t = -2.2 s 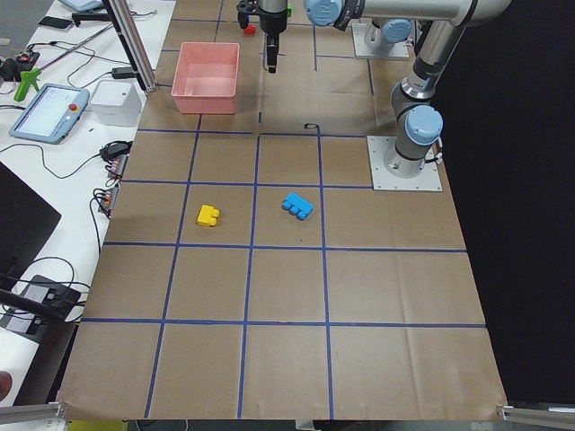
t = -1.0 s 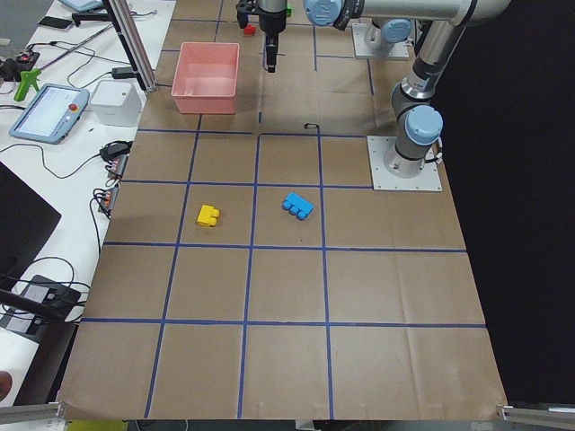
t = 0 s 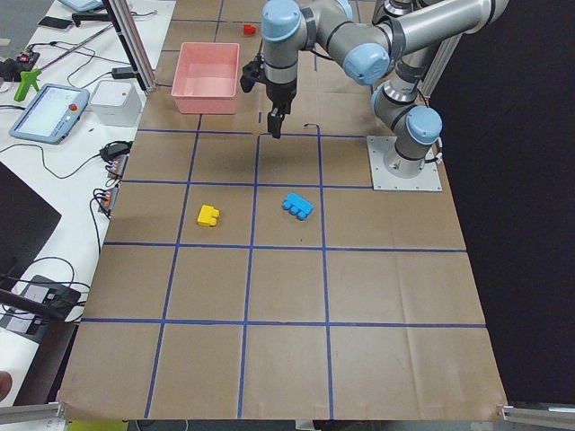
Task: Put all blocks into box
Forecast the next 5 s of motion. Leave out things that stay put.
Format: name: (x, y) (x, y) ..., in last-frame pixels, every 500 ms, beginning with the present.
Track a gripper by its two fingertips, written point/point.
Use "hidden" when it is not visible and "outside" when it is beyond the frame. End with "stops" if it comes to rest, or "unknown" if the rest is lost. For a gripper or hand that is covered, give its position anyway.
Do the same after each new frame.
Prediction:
blue block: (297, 206) (297, 206) (297, 206) (297, 206) (297, 206) (298, 206) (299, 206) (285, 194) (266, 178) (234, 149) (219, 126)
robot's left gripper: (278, 139)/(287, 117) (288, 174)/(302, 151) (289, 192)/(300, 169) (290, 203)/(299, 181) (287, 214)/(298, 193) (288, 214)/(299, 195) (290, 212)/(300, 196) (281, 211)/(289, 198) (260, 187)/(264, 171) (229, 160)/(231, 144) (204, 136)/(205, 121)
robot's right gripper: outside outside outside outside (279, 5)/outside (283, 12)/(284, 2) (285, 14)/(286, 4) (286, 14)/(287, 6) (284, 8)/(284, 1) outside (222, 1)/outside

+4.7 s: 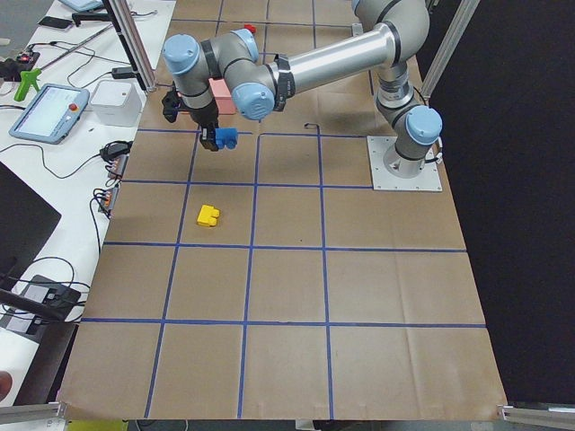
blue block: (221, 137) (217, 118) (213, 98) (211, 81) (212, 68) (211, 69) (212, 76) (214, 82) (216, 88) hidden hidden
red block: (249, 29) hidden hidden hidden hidden hidden hidden hidden hidden hidden (238, 9)
robot's left gripper: (217, 151)/(218, 135) (200, 123)/(200, 109) (203, 104)/(203, 92) (208, 93)/(207, 81) (212, 74)/(210, 64) (210, 80)/(207, 70) (208, 79)/(203, 63) (204, 67)/(201, 50) (215, 75)/(215, 57) (224, 119)/(228, 98) (207, 172)/(222, 151)
robot's right gripper: outside (209, 19)/(208, 14) (200, 53)/(202, 49) (199, 51)/(203, 45) (204, 20)/(205, 12) (218, 13)/(218, 2) (241, 32)/(241, 20) (248, 34)/(248, 23) (250, 36)/(250, 24) (250, 34)/(250, 30) (240, 17)/(240, 12)

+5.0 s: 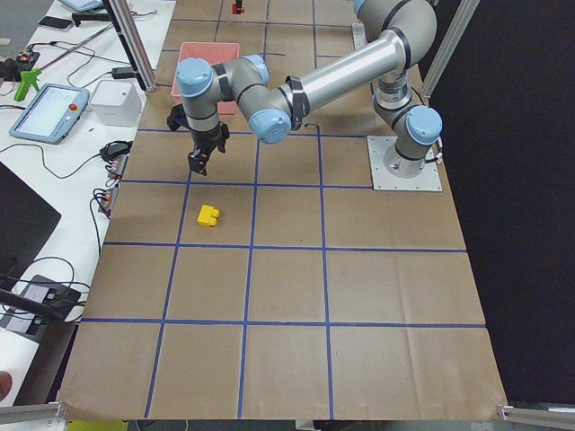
yellow block: (208, 215) (208, 215) (208, 215) (208, 215) (209, 216) (210, 217) (208, 214) (205, 211) (202, 209) (200, 173) (199, 129)
red block: (238, 9) (216, 22) (201, 40) (204, 69) (209, 79) (216, 80) (217, 80) (217, 80) (217, 80) hidden (217, 80)
robot's left gripper: (205, 175)/(222, 155) (194, 186)/(222, 178) (201, 206)/(227, 205) (198, 215)/(223, 216) (201, 215)/(226, 217) (204, 215)/(229, 217) (204, 217)/(227, 218) (203, 218)/(220, 220) (196, 210)/(214, 211) (192, 177)/(211, 173) (191, 136)/(205, 126)
robot's right gripper: (239, 14)/(239, 10) (214, 5)/(214, 0) (198, 52)/(200, 48) (198, 71)/(201, 65) (199, 71)/(204, 60) (211, 35)/(213, 23) (257, 3)/outside (286, 5)/outside (281, 0)/outside (279, 2)/outside (273, 2)/outside

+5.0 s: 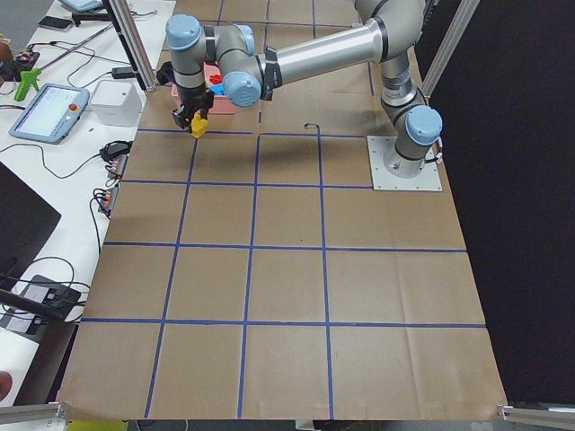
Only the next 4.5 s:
yellow block: (199, 125) (206, 76) (209, 78) (212, 81) stops
robot's left gripper: (191, 132)/(204, 121) (202, 83)/(206, 71) (211, 75)/(211, 64) (212, 78)/(212, 65) (209, 66)/(208, 49) (222, 66)/(222, 47) (257, 75)/(257, 55) (266, 75)/(265, 55) (265, 80)/(265, 62) (265, 80)/(264, 62)

